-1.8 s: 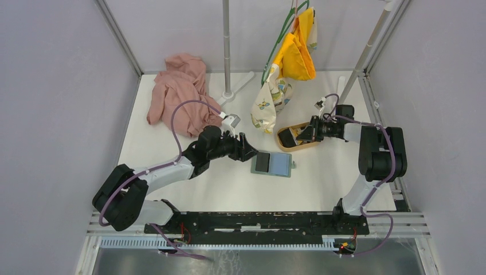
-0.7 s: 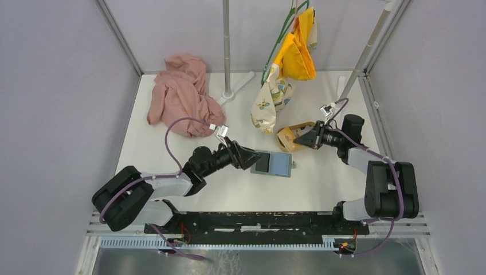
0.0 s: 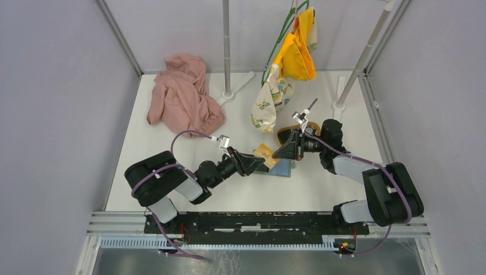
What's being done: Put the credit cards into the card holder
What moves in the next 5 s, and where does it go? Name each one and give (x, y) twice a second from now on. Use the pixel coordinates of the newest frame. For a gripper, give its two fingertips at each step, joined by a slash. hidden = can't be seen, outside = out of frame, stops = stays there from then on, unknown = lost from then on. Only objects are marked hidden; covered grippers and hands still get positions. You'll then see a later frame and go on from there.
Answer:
gold credit card: (266, 156) (264, 157) (263, 161) (263, 162) (259, 166) (250, 171) (241, 176) (241, 178) (245, 179) (250, 185) (257, 182)
green card holder with blue sleeves: (272, 163) (272, 163) (272, 163) (272, 163) (272, 163) (272, 163) (272, 163) (272, 165) (271, 169) (268, 181) (269, 181)
robot's left gripper: (261, 156)/(264, 158) (261, 156)/(262, 156) (260, 156)/(262, 157) (261, 158)/(261, 158) (258, 161)/(258, 161) (245, 168)/(245, 168) (240, 173)/(240, 173) (241, 174)/(241, 174) (243, 174)/(243, 174) (248, 180)/(248, 180) (256, 177)/(256, 177)
robot's right gripper: (272, 155)/(272, 155) (269, 159)/(269, 159) (268, 163)/(268, 163) (268, 164)/(268, 164) (268, 158)/(267, 151) (281, 167)/(278, 150) (273, 151)/(272, 149) (275, 151)/(275, 150) (274, 155)/(274, 154) (270, 165)/(269, 162) (287, 187)/(279, 172)

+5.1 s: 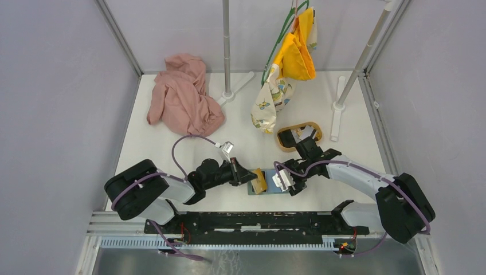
gold credit card: (259, 181) (261, 181) (261, 182) (263, 182) (266, 183) (267, 183) (268, 184) (269, 185) (271, 185) hidden hidden
robot's left gripper: (257, 175)/(257, 175) (259, 175)/(259, 175) (259, 176)/(259, 176) (261, 176)/(261, 176) (263, 179)/(263, 179) (263, 179)/(263, 179) (266, 179)/(266, 179) stops
robot's right gripper: (287, 188)/(279, 173) (288, 186)/(281, 172) (288, 186)/(280, 172) (287, 186)/(280, 172) (287, 186)/(280, 172) (287, 186)/(280, 172) (287, 186)/(279, 172) (287, 186)/(280, 172) (285, 184)/(278, 170) (261, 190)/(261, 190) (260, 184)/(260, 184)

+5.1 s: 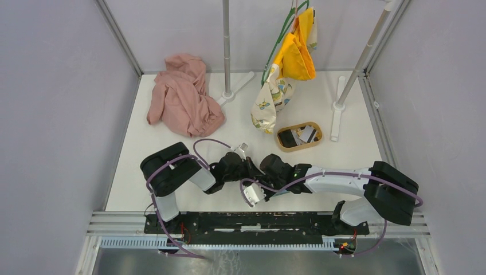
green card holder with blue sleeves: (269, 184) (269, 184) (270, 184) (270, 182) (270, 182) (270, 182) (270, 182) (268, 180) (264, 174) stops
robot's left gripper: (268, 179)/(268, 179) (268, 180)/(269, 179) (268, 179)/(269, 178) (265, 178)/(268, 177) (256, 170)/(260, 169) (247, 180)/(249, 180) (242, 171)/(247, 171) (236, 168)/(247, 169) (236, 168)/(246, 169) (247, 172)/(250, 172) (255, 171)/(257, 172)
robot's right gripper: (260, 184)/(260, 184) (260, 184)/(260, 184) (265, 183)/(265, 183) (269, 180)/(269, 179) (273, 171)/(273, 167) (283, 170)/(282, 167) (286, 192)/(286, 192) (278, 194)/(278, 194) (265, 186)/(265, 185) (271, 171)/(272, 167) (273, 170)/(275, 166)

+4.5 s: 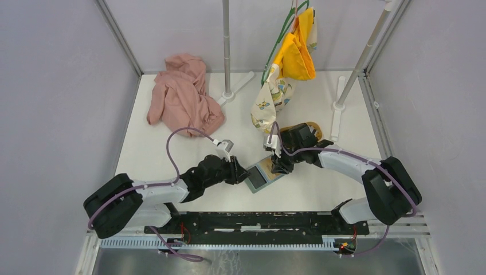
gold credit card: (270, 167) (270, 168) (270, 168) (270, 168) (269, 169) (267, 170) (265, 171) (264, 171) (263, 170) stops
robot's left gripper: (247, 172)/(250, 173) (256, 172)/(257, 172) (261, 173)/(263, 173) (263, 173)/(264, 173) (263, 174)/(264, 174) (262, 175)/(263, 175) (260, 175)/(261, 175) (259, 175)/(261, 175) (259, 173)/(261, 173) (256, 173)/(259, 173) (254, 174)/(256, 174)
robot's right gripper: (271, 171)/(272, 167) (273, 170)/(275, 166) (274, 168)/(277, 164) (272, 168)/(275, 165) (271, 166)/(273, 165) (269, 166)/(270, 165) (268, 169)/(268, 168) (265, 171)/(266, 170) (262, 177)/(263, 175) (260, 175)/(261, 173) (260, 174)/(261, 172)

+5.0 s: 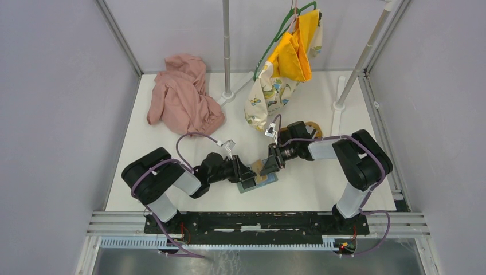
robot's left gripper: (253, 174)/(256, 174) (252, 172)/(254, 172) (241, 172)/(245, 172) (241, 174)/(245, 174) (241, 174)/(245, 174) (241, 174)/(245, 174) (231, 165)/(236, 165) (223, 157)/(239, 160) (224, 160)/(239, 162) stops
robot's right gripper: (260, 174)/(261, 172) (261, 171)/(262, 170) (265, 165)/(266, 165) (259, 169)/(261, 167) (255, 176)/(257, 172) (253, 178)/(254, 172) (267, 152)/(269, 141) (283, 138)/(294, 123) (286, 139)/(295, 133) (285, 136)/(289, 134) (282, 136)/(286, 135)

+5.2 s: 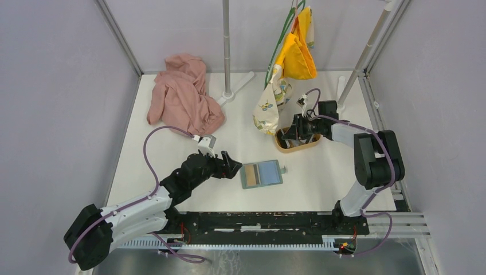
silver credit card with black stripe: (294, 136) (295, 136) (295, 136) (296, 136) (298, 135) (293, 138) (285, 142) (269, 155) (263, 162) (261, 167) (260, 172)
robot's left gripper: (225, 161)/(240, 163) (225, 161)/(240, 164) (225, 161)/(240, 164) (225, 161)/(240, 163) (225, 161)/(240, 163) (229, 161)/(243, 164) (241, 163)/(252, 165) (248, 163)/(256, 161) (255, 155)/(256, 155) (258, 155)/(258, 155) (260, 163)/(260, 163)
robot's right gripper: (283, 137)/(285, 136) (284, 142)/(288, 141) (287, 139)/(290, 139) (292, 137)/(294, 137) (297, 136)/(297, 136) (308, 131)/(308, 131) (293, 140)/(293, 140) (273, 153)/(273, 153) (267, 160)/(267, 160) (265, 161)/(265, 159) (262, 170)/(262, 170)

